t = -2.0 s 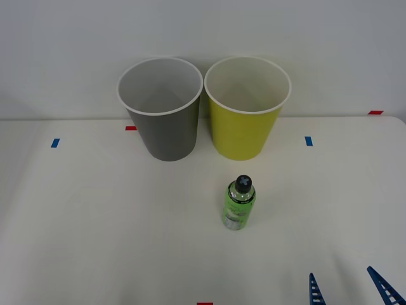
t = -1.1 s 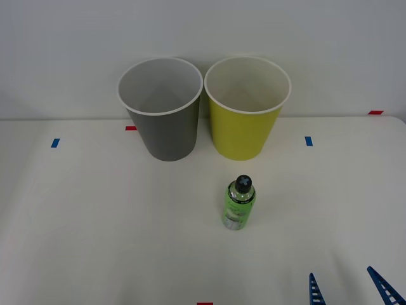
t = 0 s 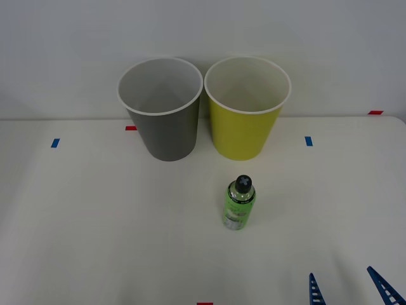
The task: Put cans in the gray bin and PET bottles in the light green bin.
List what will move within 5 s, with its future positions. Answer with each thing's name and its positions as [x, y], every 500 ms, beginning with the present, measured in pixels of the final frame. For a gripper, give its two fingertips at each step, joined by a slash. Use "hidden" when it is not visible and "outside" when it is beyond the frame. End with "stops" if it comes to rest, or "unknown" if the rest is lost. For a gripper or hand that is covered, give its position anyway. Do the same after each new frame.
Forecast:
robot's left gripper: outside outside outside outside [124, 286]/[85, 258] [155, 261]/[122, 231] [180, 244]/[148, 213] [197, 243]/[166, 210] [216, 236]/[185, 203] [232, 225]/[201, 193] [250, 220]/[216, 190]

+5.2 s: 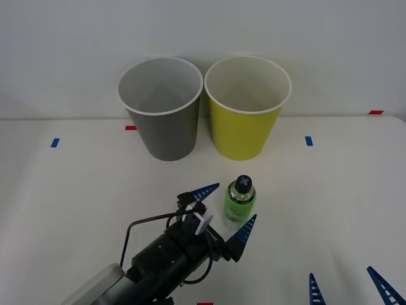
green PET bottle with black cap: [239, 203] [236, 201] [234, 199] [230, 196] [211, 176] [189, 152] [176, 115] [185, 73] [223, 37] [259, 28] [267, 29]
robot's left gripper: [254, 217]/[219, 187] [263, 208]/[228, 179] [253, 196]/[243, 188] [240, 184]/[234, 179] [221, 164]/[214, 160] [200, 147]/[192, 144] [186, 105]/[177, 101] [202, 60]/[193, 56] [237, 17]/[228, 15] [277, 9]/[268, 6] [283, 8]/[275, 5]

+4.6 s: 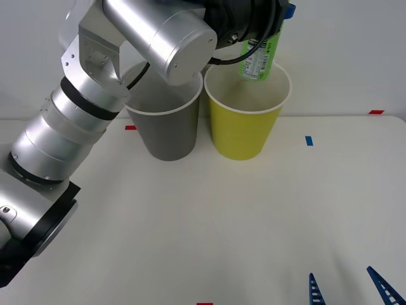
green PET bottle with black cap: [266, 28] [268, 29] [262, 61] [248, 94] [243, 115] [245, 122] [240, 128] stops
robot's left gripper: [282, 7]/[273, 5] [281, 13]/[273, 10] [290, 18]/[265, 9] [287, 18]/[242, 1] [241, 37]/[197, 12] [188, 94]/[145, 72] [157, 143]/[113, 124] [147, 154]/[102, 141] [134, 187]/[91, 175] [137, 240]/[96, 226] [126, 267]/[82, 252]

